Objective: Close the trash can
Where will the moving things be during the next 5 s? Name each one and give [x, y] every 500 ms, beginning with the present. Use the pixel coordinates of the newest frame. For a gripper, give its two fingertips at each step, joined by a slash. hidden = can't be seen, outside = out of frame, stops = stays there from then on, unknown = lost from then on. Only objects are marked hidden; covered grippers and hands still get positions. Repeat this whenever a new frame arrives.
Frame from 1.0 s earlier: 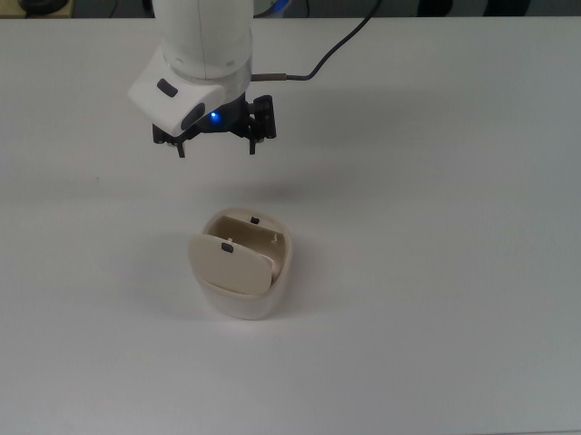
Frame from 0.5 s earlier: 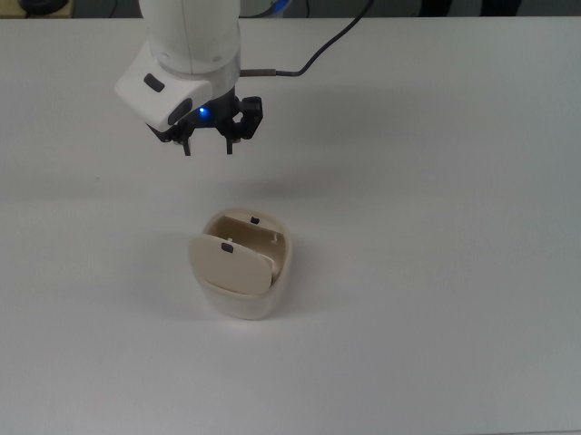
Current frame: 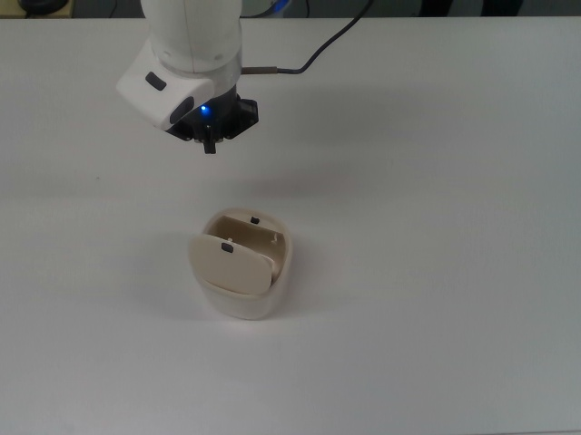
beige trash can lid: [231, 264] [231, 264] [231, 264] [231, 264] [233, 261] [238, 255] [242, 252] stops
gripper: [211, 149]/[213, 149] [220, 166]/[221, 166] [226, 216]/[227, 216] [228, 260]/[229, 260] [230, 258]/[231, 258] [239, 232]/[240, 232] [250, 226]/[250, 226] [249, 227]/[250, 227] [250, 227]/[250, 227] [245, 213]/[246, 213] [222, 180]/[251, 177]

